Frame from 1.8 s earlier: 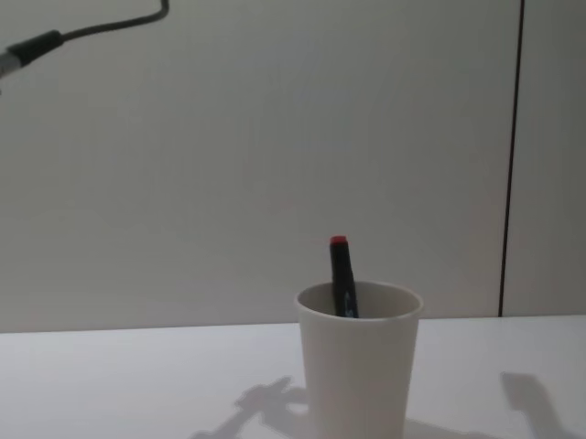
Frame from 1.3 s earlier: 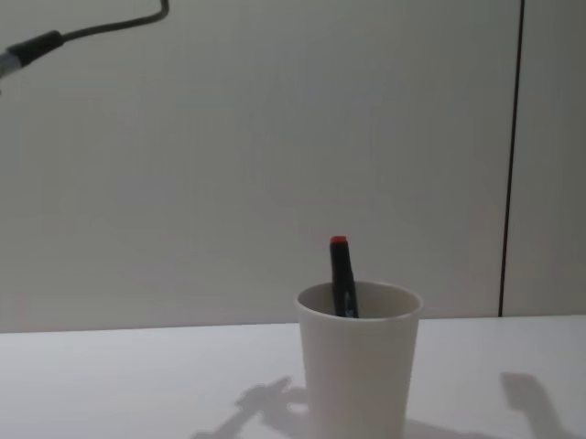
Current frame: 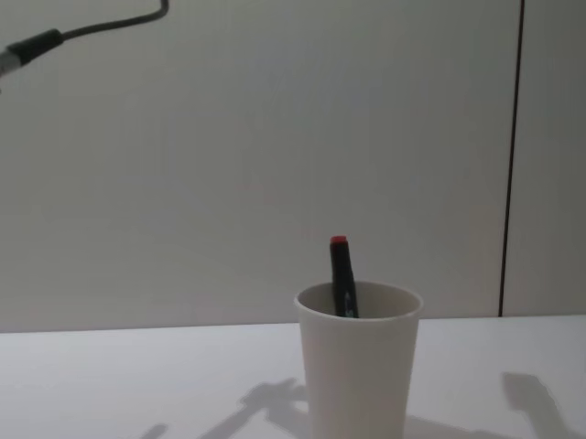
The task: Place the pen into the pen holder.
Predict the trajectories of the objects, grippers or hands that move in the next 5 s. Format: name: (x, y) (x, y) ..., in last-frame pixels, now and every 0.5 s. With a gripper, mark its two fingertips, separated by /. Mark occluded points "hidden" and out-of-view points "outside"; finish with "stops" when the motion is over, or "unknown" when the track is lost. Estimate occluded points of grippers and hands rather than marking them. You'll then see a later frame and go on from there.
black and clear pen: hidden hidden (373, 0) (445, 25) (426, 85) (340, 127) (300, 126) (289, 125) (316, 142) (331, 193) (337, 256)
right gripper: outside outside outside outside (396, 35)/(416, 37) (308, 90)/(326, 87) (266, 89)/(285, 86) (253, 87)/(272, 85) (278, 102)/(298, 100) (287, 129)/(313, 126) (277, 135)/(321, 130)

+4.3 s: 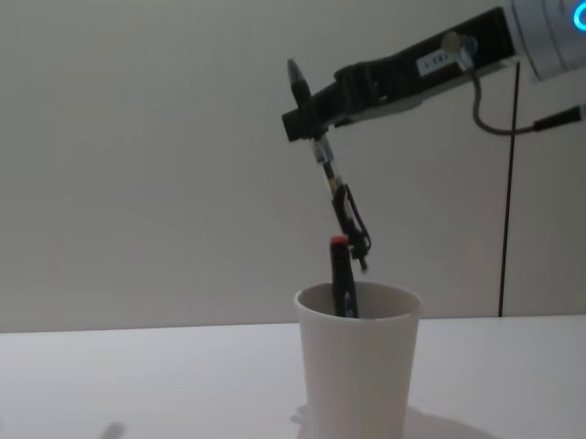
black and clear pen: (329, 167) (334, 230) (340, 293) (343, 331) stops
black marker with red end: (349, 336) (356, 335) (363, 335) stops
left gripper: outside outside outside outside outside outside (207, 37)/(117, 34) (238, 106)/(149, 93) (269, 175)/(181, 151) (294, 230)/(207, 198) (294, 230)/(207, 198)
right gripper: (290, 126)/(310, 124) (281, 133)/(318, 129) (272, 139)/(325, 133) (299, 124)/(362, 115) (363, 88)/(426, 75) outside outside outside outside outside (565, 148)/(584, 160)

